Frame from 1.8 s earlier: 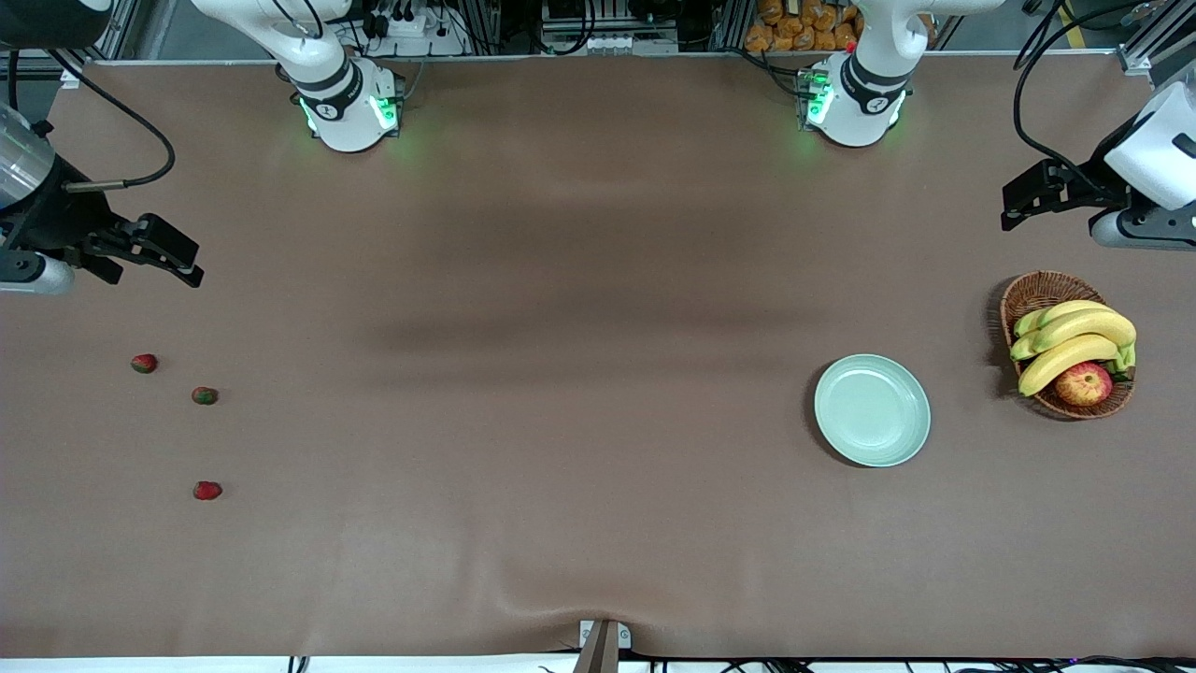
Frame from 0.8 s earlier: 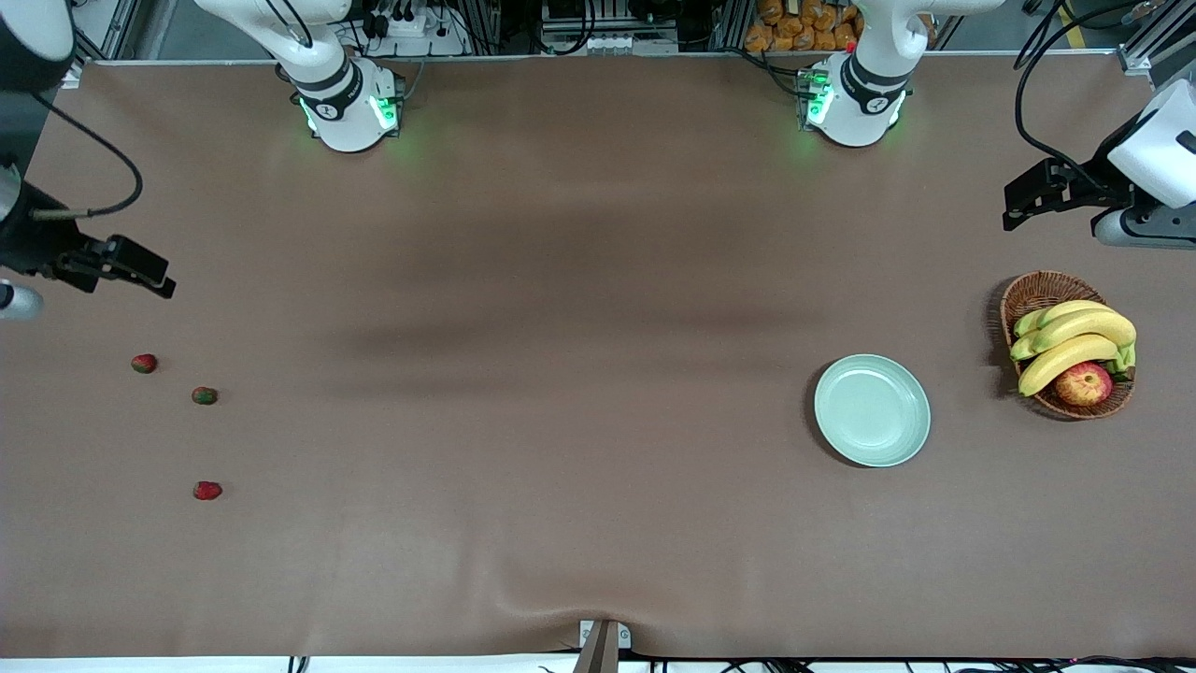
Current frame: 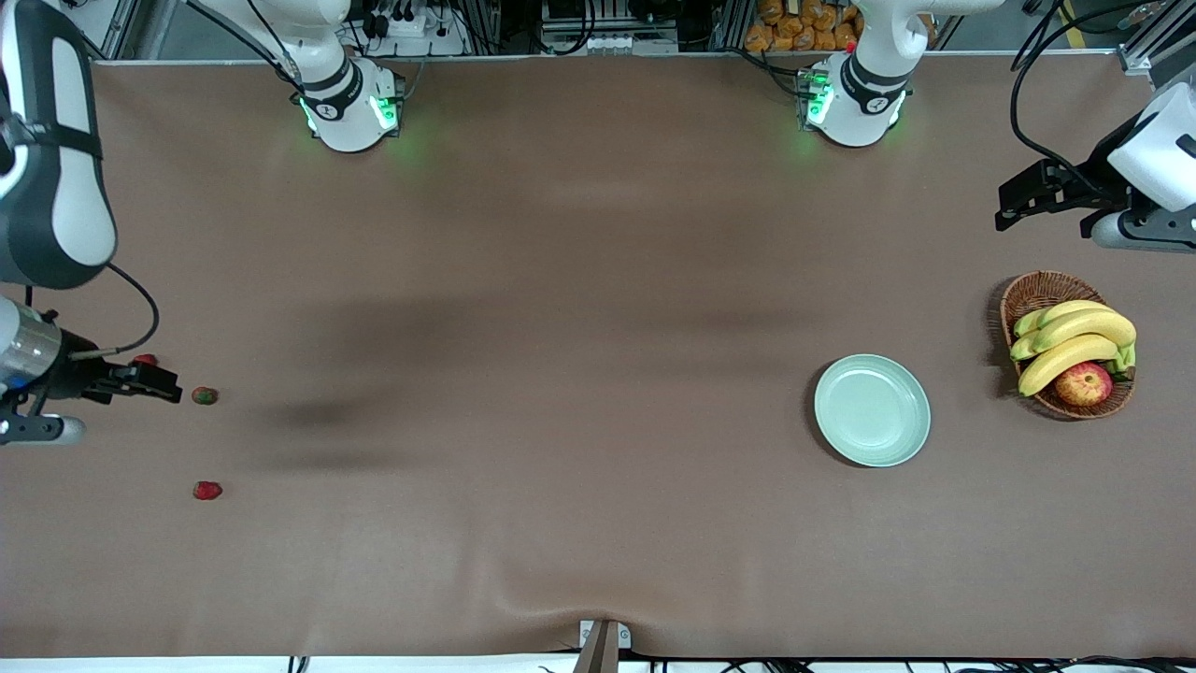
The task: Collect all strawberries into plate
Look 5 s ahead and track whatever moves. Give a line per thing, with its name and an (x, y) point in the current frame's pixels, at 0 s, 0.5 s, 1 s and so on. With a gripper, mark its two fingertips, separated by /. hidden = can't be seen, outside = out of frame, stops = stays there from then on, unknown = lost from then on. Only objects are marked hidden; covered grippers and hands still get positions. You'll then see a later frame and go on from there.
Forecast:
red strawberry: (207, 490) (207, 490) (207, 490) (207, 490) (207, 490) (207, 490) hidden hidden hidden (217, 477) (252, 472)
robot's right gripper: (112, 398)/(176, 397) (130, 437)/(191, 433) (142, 457)/(199, 454) (153, 484)/(208, 481) (159, 492)/(212, 488) (174, 496)/(218, 492) (184, 501)/(218, 499) (184, 498)/(217, 496) (192, 498)/(211, 497) (202, 492)/(220, 491) (229, 481)/(247, 483)

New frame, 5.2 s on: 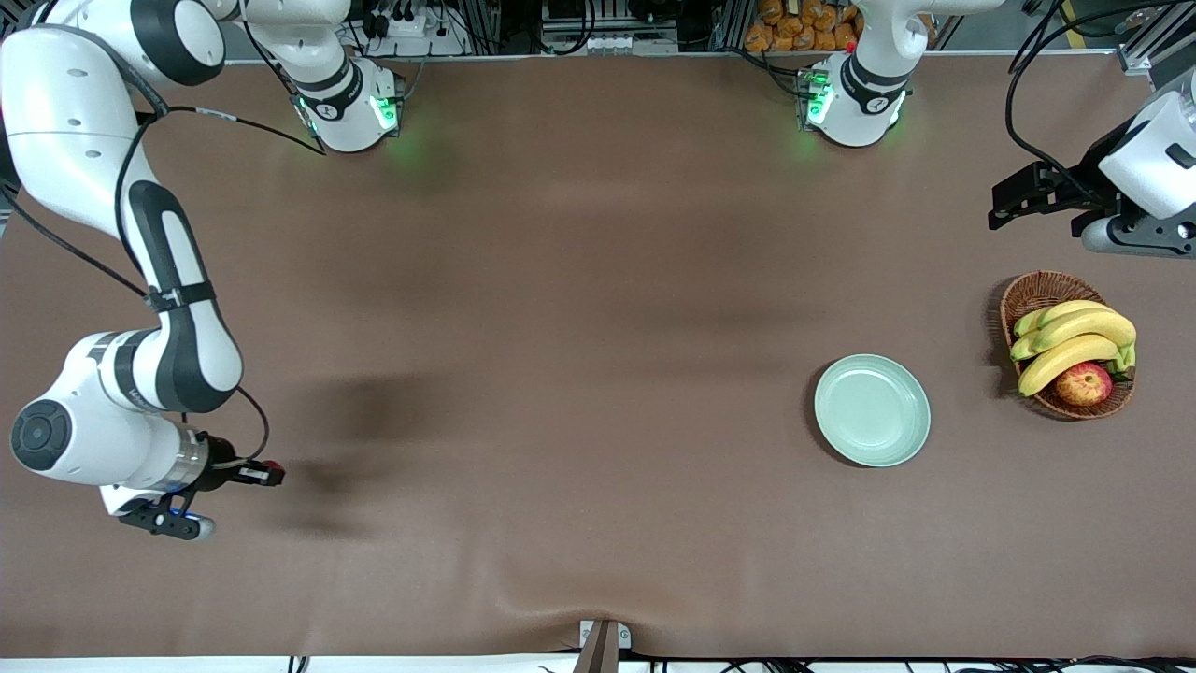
red strawberry: (273, 469) (339, 462) (431, 443) (515, 415) (559, 398) hidden hidden hidden hidden (619, 365) (619, 365)
robot's left gripper: (992, 224)/(1069, 230) (992, 224)/(1068, 230) (992, 224)/(1068, 230) (992, 224)/(1068, 230) (991, 225)/(1067, 231) (976, 233)/(1050, 233) (929, 258)/(992, 244) (847, 285)/(905, 259) (792, 317)/(843, 286) (725, 364)/(771, 331) (644, 386)/(684, 351)
robot's right gripper: (263, 473)/(280, 477) (333, 463)/(348, 472) (425, 441)/(438, 453) (506, 412)/(519, 426) (574, 378)/(587, 391) (601, 359)/(614, 371) (613, 354)/(626, 366) (604, 351)/(630, 377) (568, 355)/(599, 393) (508, 374)/(543, 414) (418, 379)/(460, 418)

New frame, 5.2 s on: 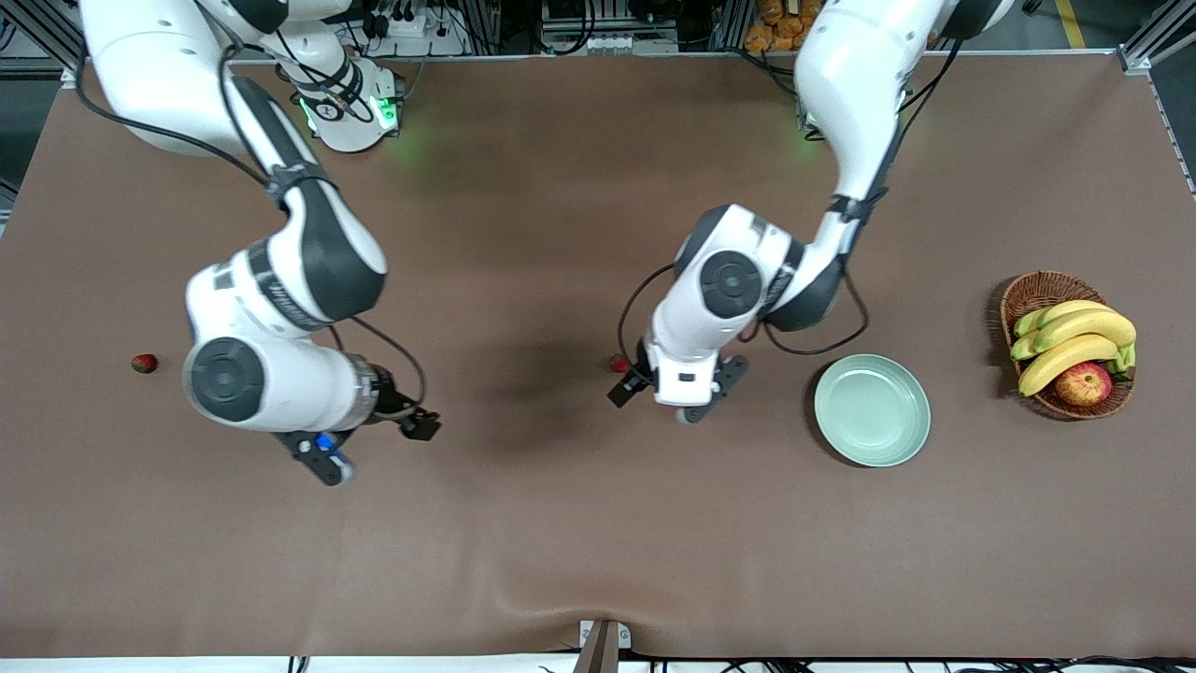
robot's left gripper: (622, 396)/(659, 360) (602, 388)/(636, 353) (597, 380)/(632, 349) (600, 381)/(635, 350) (604, 374)/(625, 355) (607, 369)/(619, 359) (613, 385)/(625, 374) (693, 408)/(705, 395) (795, 400)/(811, 390) (855, 399)/(872, 394) (857, 405)/(874, 403)
robot's right gripper: (390, 379)/(434, 417) (310, 376)/(359, 410) (206, 369)/(265, 389) (129, 368)/(194, 372) (136, 376)/(196, 375) (154, 374)/(207, 370) (144, 380)/(197, 377) (159, 395)/(210, 391) (173, 395)/(215, 392) (183, 395)/(215, 393) (188, 399)/(207, 398)

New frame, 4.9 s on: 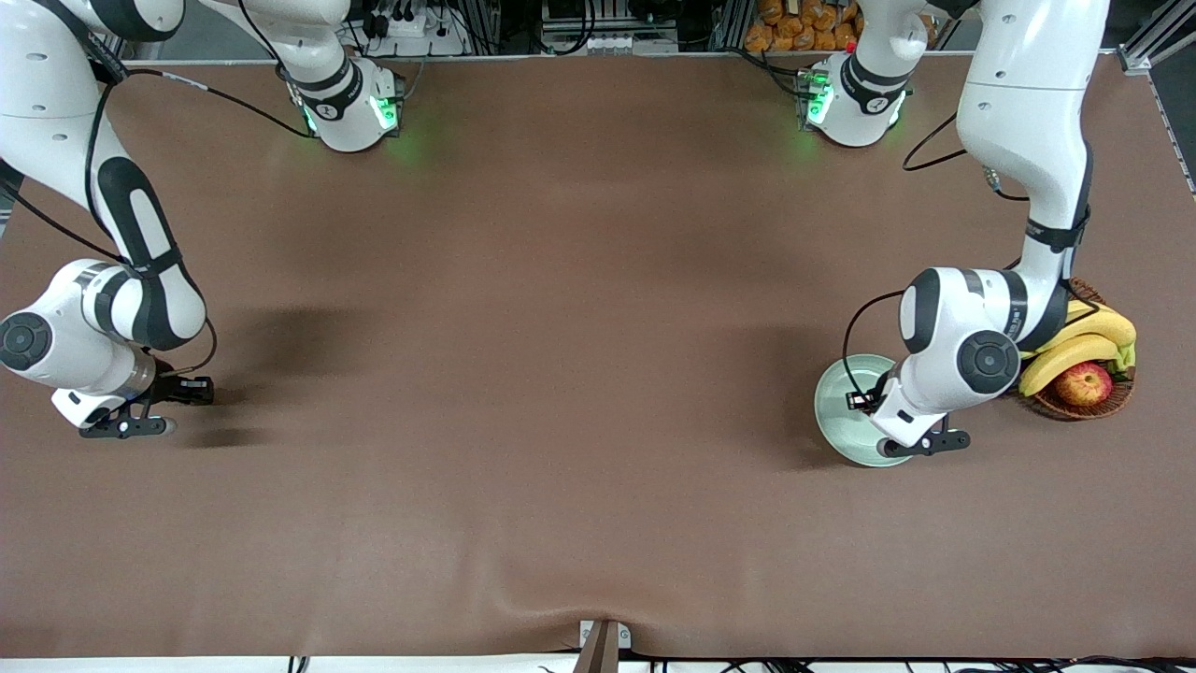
red strawberry with green top: (204, 394) (204, 394) (193, 395) (246, 395) (327, 392) (400, 381) (480, 366) (548, 358) (591, 348) hidden hidden
robot's left gripper: (860, 406)/(877, 404) (866, 406)/(886, 404) (857, 408)/(908, 405) (869, 384)/(924, 380) (820, 376)/(871, 354) (773, 371)/(820, 340) (722, 378)/(766, 344) stops
robot's right gripper: (187, 398)/(208, 397) (190, 399)/(207, 398) (180, 402)/(198, 401) (223, 401)/(240, 403) (307, 394)/(323, 401) (391, 378)/(407, 387) (471, 360)/(485, 372) (539, 354)/(551, 366) (584, 344)/(596, 355) (588, 347)/(600, 359) (578, 343)/(608, 375)

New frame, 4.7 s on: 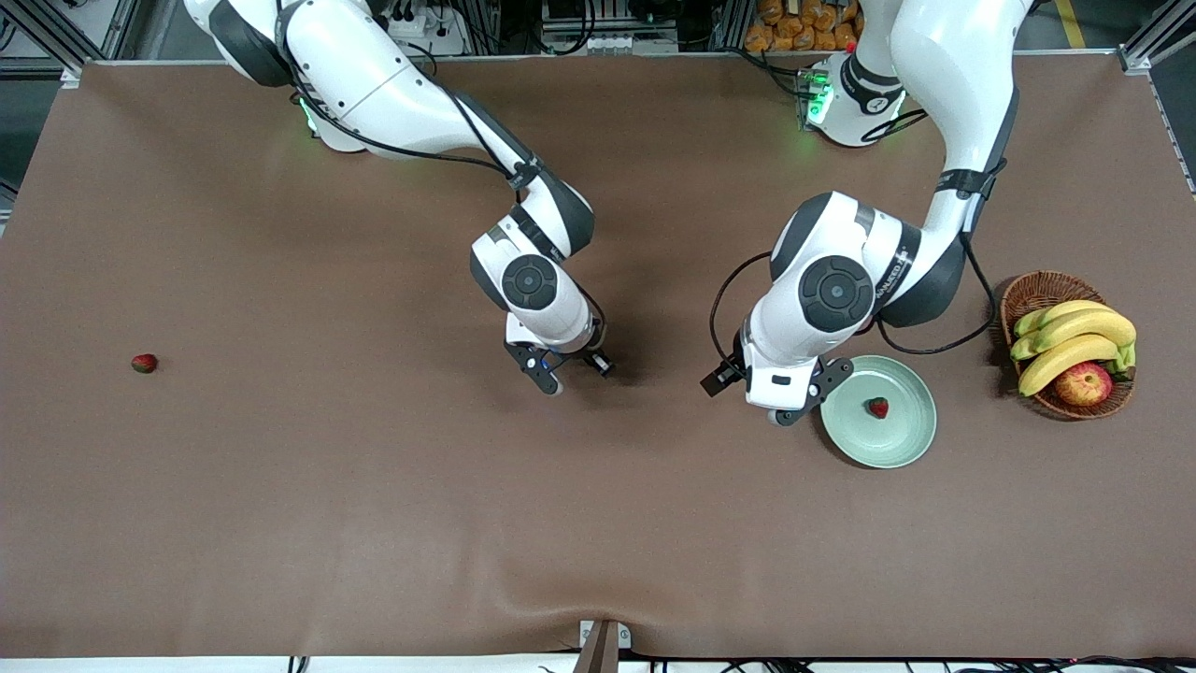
robot's left gripper: (716, 383)/(758, 348) (711, 381)/(754, 347) (669, 375)/(710, 342) (595, 370)/(636, 342) (576, 364)/(620, 346) (572, 360)/(619, 351) (572, 356)/(618, 350) (582, 356)/(606, 353) (586, 357)/(602, 355) (584, 369)/(601, 366) (630, 374)/(648, 368)
robot's right gripper: (584, 346)/(603, 366) (565, 342)/(597, 379) (502, 369)/(535, 410) (412, 382)/(450, 422) (331, 378)/(378, 411) (247, 376)/(298, 398) (176, 374)/(229, 386) (126, 371)/(181, 373) (102, 366)/(155, 361) (92, 370)/(145, 362) (94, 370)/(145, 361)

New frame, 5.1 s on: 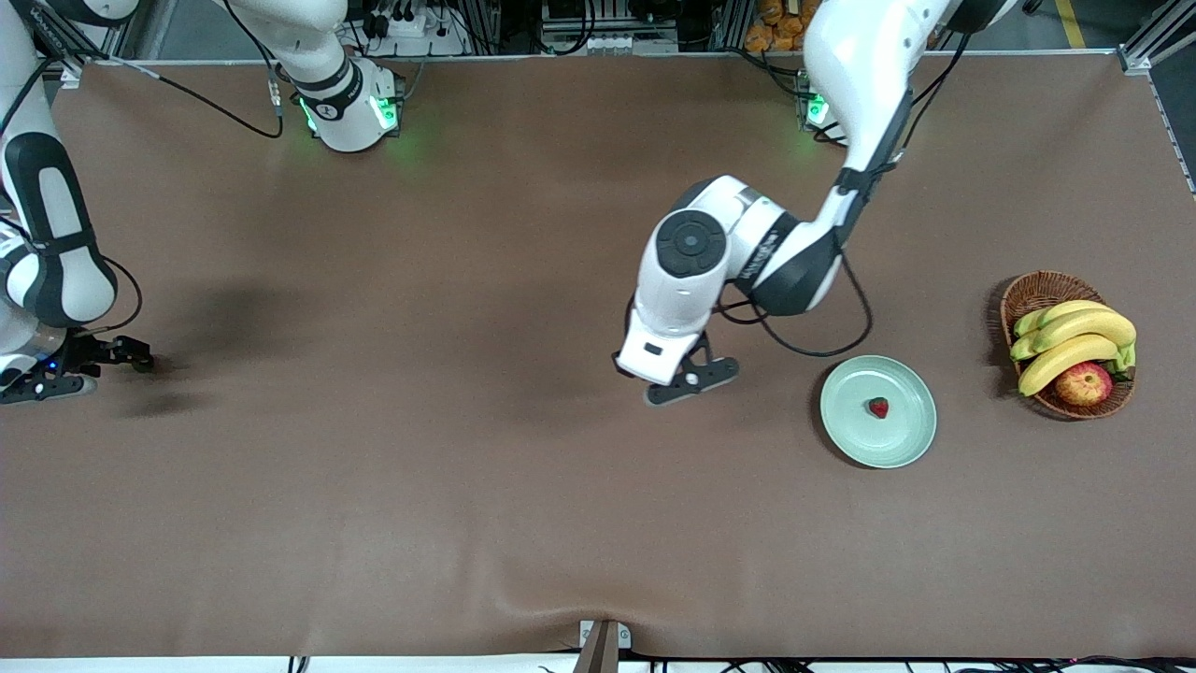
red strawberry: (144, 363) hidden hidden hidden hidden (170, 369) (226, 380) (304, 385) (393, 379) (476, 378) (542, 381)
robot's left gripper: (645, 375)/(663, 368) (739, 373)/(756, 363) (836, 379)/(851, 367) (854, 397)/(868, 385) (863, 403)/(878, 394) (852, 408)/(867, 401) (848, 402)/(866, 394) (838, 407)/(884, 389) (844, 396)/(895, 377) (801, 384)/(851, 361) (756, 383)/(802, 351)
robot's right gripper: (99, 371)/(148, 363) (123, 369)/(156, 363) (139, 366)/(155, 363) (135, 371)/(152, 367) (134, 373)/(151, 371) (158, 374)/(175, 374) (216, 385)/(233, 388) (292, 387)/(308, 394) (379, 373)/(394, 384) (466, 375)/(479, 387) (535, 373)/(546, 385)

